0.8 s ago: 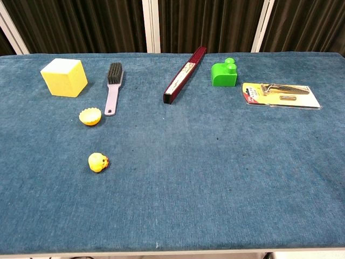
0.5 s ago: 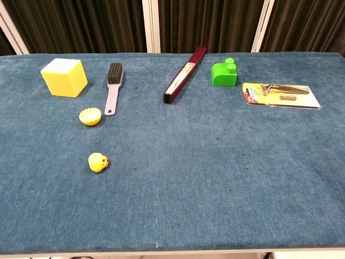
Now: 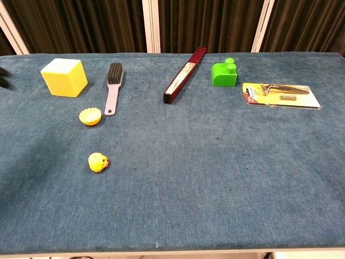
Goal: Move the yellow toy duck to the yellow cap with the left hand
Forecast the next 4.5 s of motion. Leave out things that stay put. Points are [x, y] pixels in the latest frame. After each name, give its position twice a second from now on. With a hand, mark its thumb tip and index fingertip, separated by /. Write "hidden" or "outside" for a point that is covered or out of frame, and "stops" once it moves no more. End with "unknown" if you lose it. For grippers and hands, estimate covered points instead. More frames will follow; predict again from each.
yellow toy duck: [98, 162] [98, 162] [98, 162] [99, 162] [96, 135] [91, 99] [89, 108] [90, 112] stops
left robot hand: outside [88, 169]/[109, 137] [91, 170]/[111, 143] [93, 169]/[107, 150] [89, 142]/[100, 126] [87, 105]/[93, 91] [85, 113]/[91, 101] [85, 116]/[92, 104] [64, 100]/[74, 74] outside

